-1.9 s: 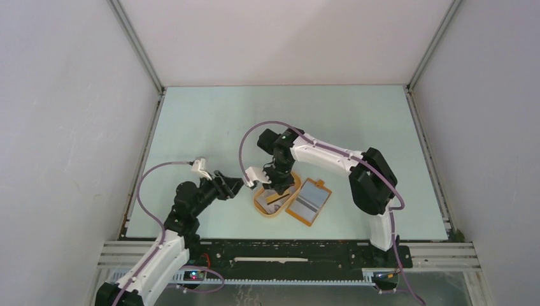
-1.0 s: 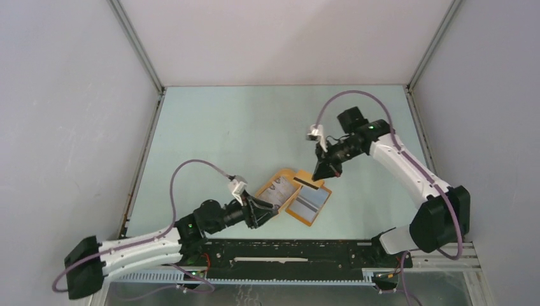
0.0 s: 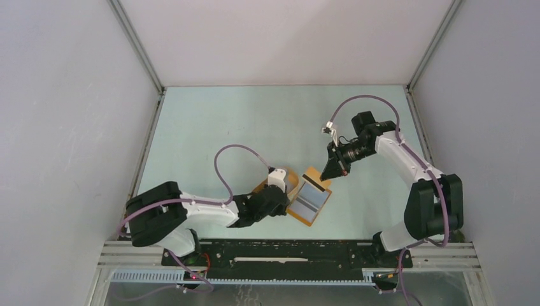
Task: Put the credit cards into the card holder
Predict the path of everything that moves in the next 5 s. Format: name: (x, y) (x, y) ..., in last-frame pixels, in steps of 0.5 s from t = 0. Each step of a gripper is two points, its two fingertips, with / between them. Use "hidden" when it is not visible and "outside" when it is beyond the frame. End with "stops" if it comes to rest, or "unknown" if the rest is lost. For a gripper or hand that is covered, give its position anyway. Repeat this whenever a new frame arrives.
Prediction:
gold credit card with black stripe: (316, 178) (316, 188) (318, 193) (317, 196) (314, 198) (311, 197) (310, 194) (310, 191) (314, 189) stops
orange oval tray with grey cards: (276, 191) (261, 180) stops
robot's left gripper: (288, 200)/(288, 200) (280, 189)/(282, 189) (291, 204)/(293, 205) (289, 209)/(291, 210) (286, 213)/(289, 214) (291, 219)/(294, 219) (294, 223)/(297, 223) (294, 221)/(299, 221) (292, 206)/(297, 205) (288, 203)/(293, 203) (287, 204)/(292, 205)
robot's right gripper: (321, 178)/(321, 178) (321, 186)/(321, 186) (322, 193)/(322, 193) (317, 195)/(317, 195) (316, 197)/(316, 197) (314, 197)/(314, 197) (313, 194)/(313, 194) (313, 191)/(313, 191) (316, 188)/(316, 188) stops

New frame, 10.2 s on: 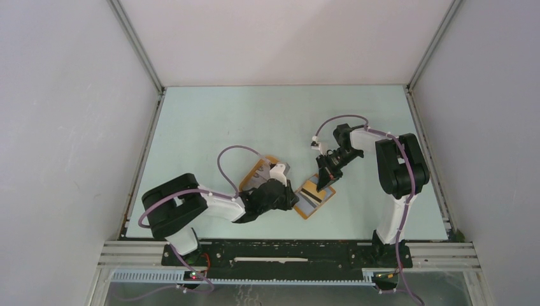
robot's left gripper: (297, 198)/(298, 198) (298, 198)/(298, 198) (298, 198)/(298, 198) (298, 198)/(298, 198) (298, 198)/(298, 198) (298, 198)/(298, 198) (296, 198)/(296, 199) (286, 203)/(288, 203) (287, 208)/(289, 209) stops

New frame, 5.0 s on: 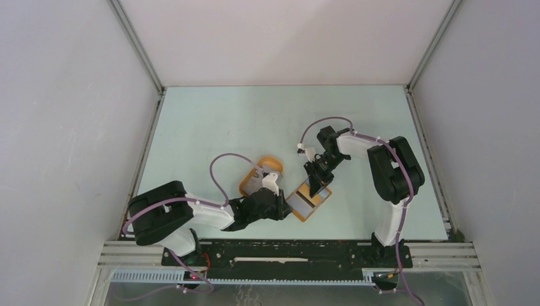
robot's left gripper: (289, 208)/(291, 209) (290, 208)/(292, 208) (291, 208)/(293, 208) (292, 207)/(294, 207) (292, 207)/(294, 207) (292, 207)/(294, 207) (292, 207)/(294, 207) (287, 206)/(290, 207) (270, 186)/(281, 192) (256, 176)/(274, 181) (256, 182)/(270, 178)
robot's right gripper: (311, 196)/(312, 195) (313, 195)/(313, 195) (311, 197)/(311, 197) (311, 196)/(313, 194) (309, 199)/(312, 195) (307, 200)/(311, 195) (305, 204)/(308, 198) (306, 197)/(309, 192) (311, 185)/(312, 178) (298, 176)/(301, 161) (290, 170)/(296, 159)

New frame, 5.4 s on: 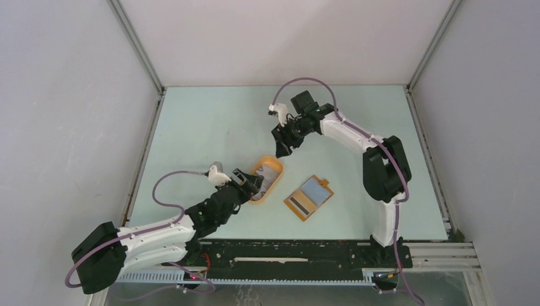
orange oval tray with grey cards: (264, 179) (264, 181) (265, 184) (264, 187) (263, 190) (262, 192) (261, 194) (260, 195) stops
robot's left gripper: (249, 184)/(261, 176) (251, 183)/(262, 173) (253, 183)/(265, 174) (256, 185)/(266, 176) (259, 187)/(268, 177) (256, 194)/(264, 183) (253, 194)/(261, 182) (253, 191)/(259, 181) (258, 186)/(263, 176) (255, 183)/(263, 175) (243, 179)/(259, 175)
robot's right gripper: (277, 156)/(284, 148) (273, 161)/(278, 155) (278, 172)/(282, 168) (276, 175)/(280, 173) (274, 174)/(278, 172) (276, 173)/(276, 172) (276, 175)/(276, 175) (275, 175)/(275, 175) (274, 176)/(274, 176) (274, 176)/(274, 176) (274, 172)/(281, 168)

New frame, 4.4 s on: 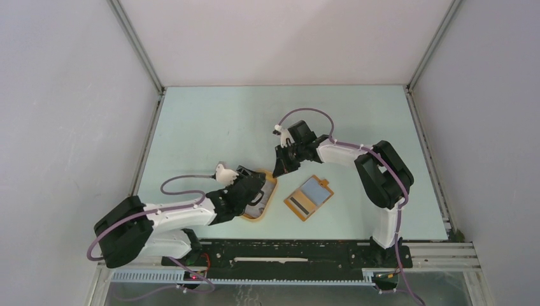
orange oval tray with grey cards: (256, 195) (256, 195) (256, 195) (260, 190) (263, 184) (267, 180) stops
robot's left gripper: (256, 183)/(263, 174) (245, 177)/(260, 172) (236, 186)/(252, 182) (239, 197)/(244, 196) (249, 187)/(249, 187) (252, 176)/(258, 177) (236, 177)/(250, 177) (217, 180)/(234, 176) stops
robot's right gripper: (274, 176)/(274, 176) (274, 174)/(280, 171) (277, 161)/(284, 147) (277, 178)/(276, 161) (277, 183)/(276, 168) (277, 182)/(279, 165) (272, 171)/(274, 154) (264, 178)/(267, 161) (267, 179)/(271, 163) (267, 178)/(271, 165) (268, 176)/(270, 168)

